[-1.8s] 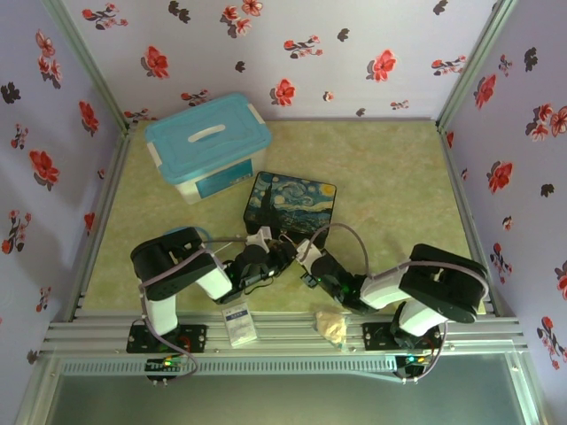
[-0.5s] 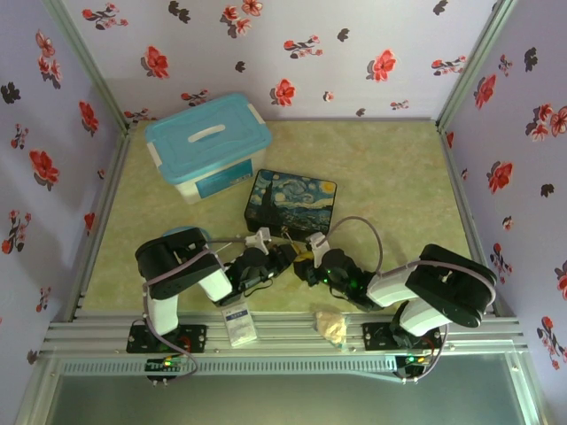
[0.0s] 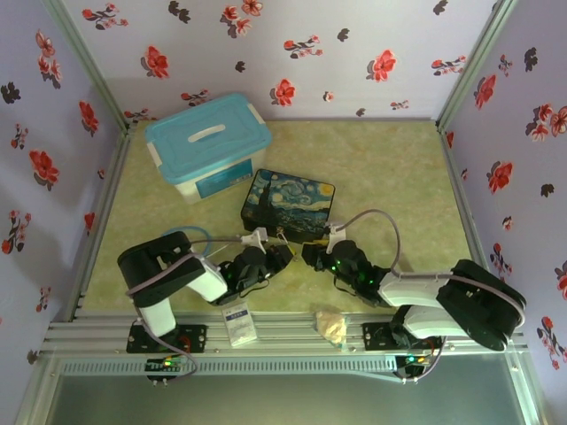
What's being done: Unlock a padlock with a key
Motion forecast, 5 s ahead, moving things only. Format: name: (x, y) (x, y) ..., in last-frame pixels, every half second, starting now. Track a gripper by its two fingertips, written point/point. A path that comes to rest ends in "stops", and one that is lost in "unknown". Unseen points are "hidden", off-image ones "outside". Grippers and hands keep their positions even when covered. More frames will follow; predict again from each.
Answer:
robot's left gripper: (292, 249)/(293, 248) (290, 248)/(293, 247) (279, 250)/(285, 249) (273, 250)/(279, 250) (276, 248)/(282, 249) (278, 250)/(288, 252) (281, 251)/(290, 251) (276, 251)/(283, 252) (268, 248)/(274, 249) (270, 251)/(279, 254) (260, 229)/(284, 232)

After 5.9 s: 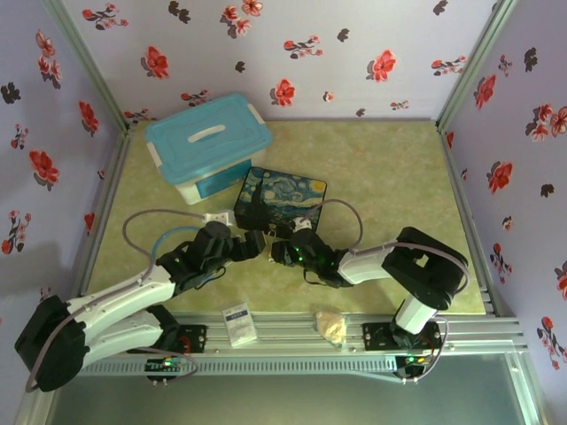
Starry Night tin box: (280, 203) (279, 203) (281, 202) (283, 201) (288, 200) (291, 198) (291, 196) (288, 193) (285, 191) (287, 192) (290, 192)
brass padlock with long shackle: (272, 244) (271, 243) (276, 242) (280, 241) (284, 239) (287, 236) (289, 233) (289, 231) (289, 230) stops
robot's left gripper: (234, 238)/(261, 233) (234, 239)/(260, 233) (233, 239)/(259, 233) (231, 240)/(256, 234) (249, 208)/(275, 208) (269, 199)/(288, 202) (270, 198)/(286, 202) (270, 198)/(285, 202) (261, 197)/(283, 200) (242, 198)/(264, 191) (251, 199)/(265, 193)
robot's right gripper: (272, 245)/(284, 244) (270, 247)/(281, 246) (270, 253)/(280, 251) (276, 249)/(279, 249) (281, 248)/(283, 248) (280, 243)/(282, 244) (280, 237)/(282, 238) (284, 232)/(286, 233) stops

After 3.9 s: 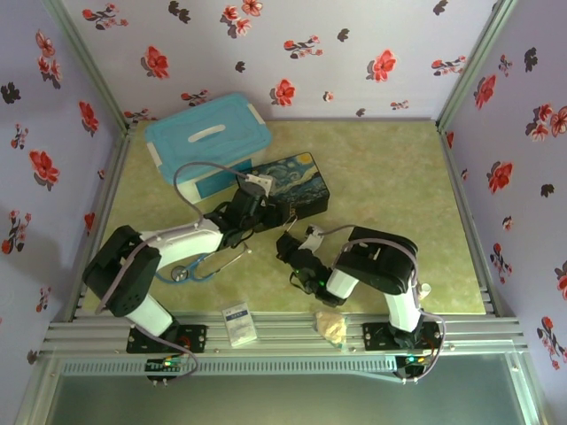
Starry Night tin box: (284, 191) (287, 192) (289, 192) (292, 190) (294, 187) stops
brass padlock with long shackle: (289, 230) (290, 229) (291, 228) (297, 223) (302, 219) (306, 217) (310, 215) (317, 214) (324, 217) (328, 225) (334, 236)
robot's left gripper: (265, 198)/(286, 202) (242, 190)/(265, 184) (250, 200)/(266, 194) (254, 195)/(265, 192) (255, 193)/(265, 190) (257, 193)/(266, 190) (257, 193)/(266, 190) (257, 193)/(266, 191) (256, 192)/(266, 190) (254, 187)/(269, 185) (249, 187)/(269, 183)
robot's right gripper: (282, 232)/(284, 233) (284, 233)/(286, 234) (282, 231)/(284, 232) (291, 223)/(292, 224) (294, 217)/(295, 219) (297, 219)/(298, 221) (294, 216)/(295, 218) (305, 210)/(306, 212) (316, 215)/(317, 217) (317, 230)/(318, 232) (328, 245)/(329, 246)

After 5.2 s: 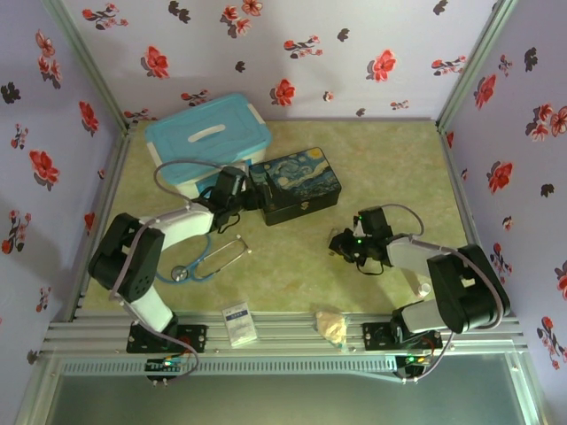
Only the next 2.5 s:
robot's left gripper: (243, 193)/(265, 189) (237, 190)/(264, 186) (198, 193)/(230, 191) (150, 217)/(185, 210) (143, 212)/(174, 204) (149, 202)/(180, 196)
robot's right gripper: (330, 246)/(334, 249) (334, 247)/(342, 251) (357, 206)/(388, 213) (386, 205)/(417, 213) (392, 194)/(422, 203) (389, 191)/(418, 199)

